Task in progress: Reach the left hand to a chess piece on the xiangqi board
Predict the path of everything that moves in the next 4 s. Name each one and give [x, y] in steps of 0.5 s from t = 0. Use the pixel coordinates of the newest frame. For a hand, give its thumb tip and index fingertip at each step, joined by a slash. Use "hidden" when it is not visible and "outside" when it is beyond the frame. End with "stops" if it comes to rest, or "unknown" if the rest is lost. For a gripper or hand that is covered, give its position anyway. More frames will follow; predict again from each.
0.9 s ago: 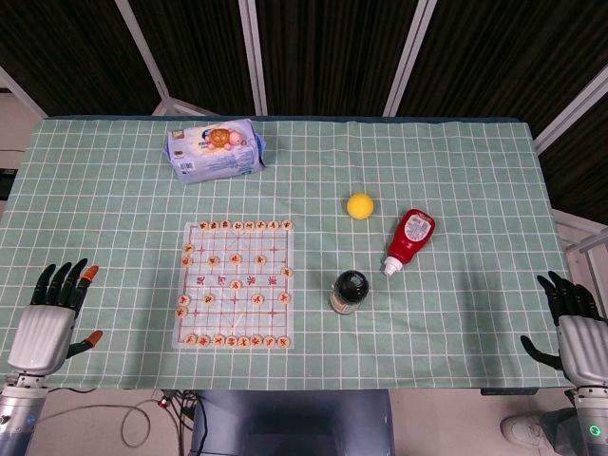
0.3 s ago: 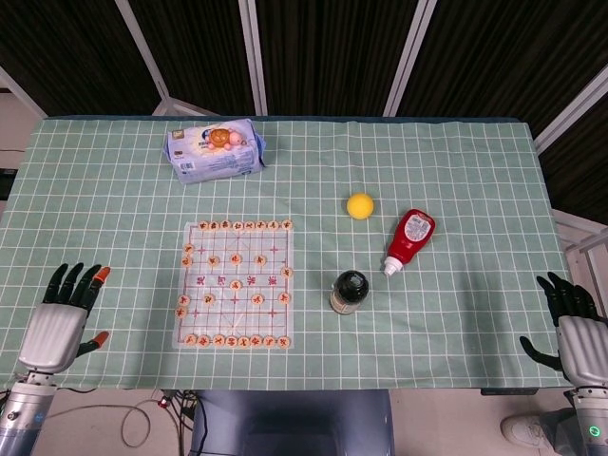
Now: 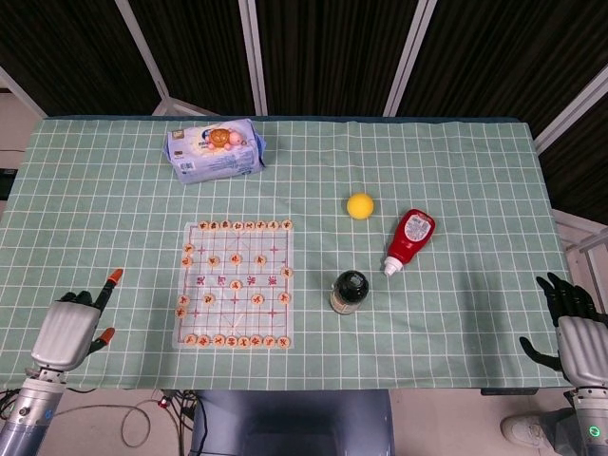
round wooden xiangqi piece: [181, 312] [181, 312] [181, 312] [181, 312] [181, 312] [186, 312] [196, 312] [203, 312] [205, 313]
left robot hand: [113, 330]/[121, 270] [148, 339]/[167, 297] [158, 345]/[179, 307] [159, 347]/[180, 310] [160, 348]/[181, 311] [164, 349]/[185, 312] [174, 348]/[195, 312] [181, 348]/[201, 312] [185, 348]/[207, 304]

